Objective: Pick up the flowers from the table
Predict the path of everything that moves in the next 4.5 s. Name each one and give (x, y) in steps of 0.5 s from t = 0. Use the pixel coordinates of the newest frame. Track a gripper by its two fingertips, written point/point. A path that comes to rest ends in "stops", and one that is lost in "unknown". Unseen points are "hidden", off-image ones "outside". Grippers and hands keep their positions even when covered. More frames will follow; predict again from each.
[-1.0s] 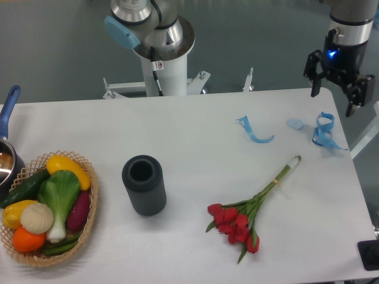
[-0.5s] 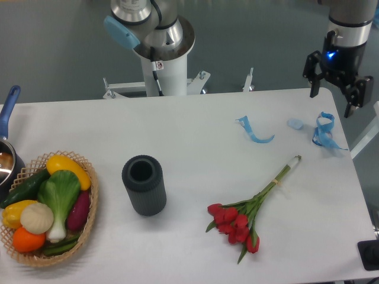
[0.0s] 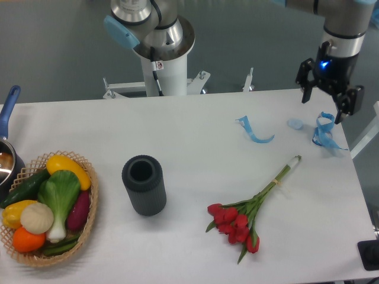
red tulip bouquet: (249, 210) (249, 210) (249, 210) (249, 210) (249, 210) (250, 211) (253, 212) (251, 212) (228, 197) (201, 171)
gripper: (337, 120)/(306, 101) (312, 148)/(284, 128) (297, 179)/(269, 161) (288, 192)/(260, 174) (279, 200)/(254, 182) (271, 198)/(258, 189) (268, 195)/(266, 193) (271, 192)/(268, 190) (245, 176)/(241, 174) (214, 159)/(210, 157)

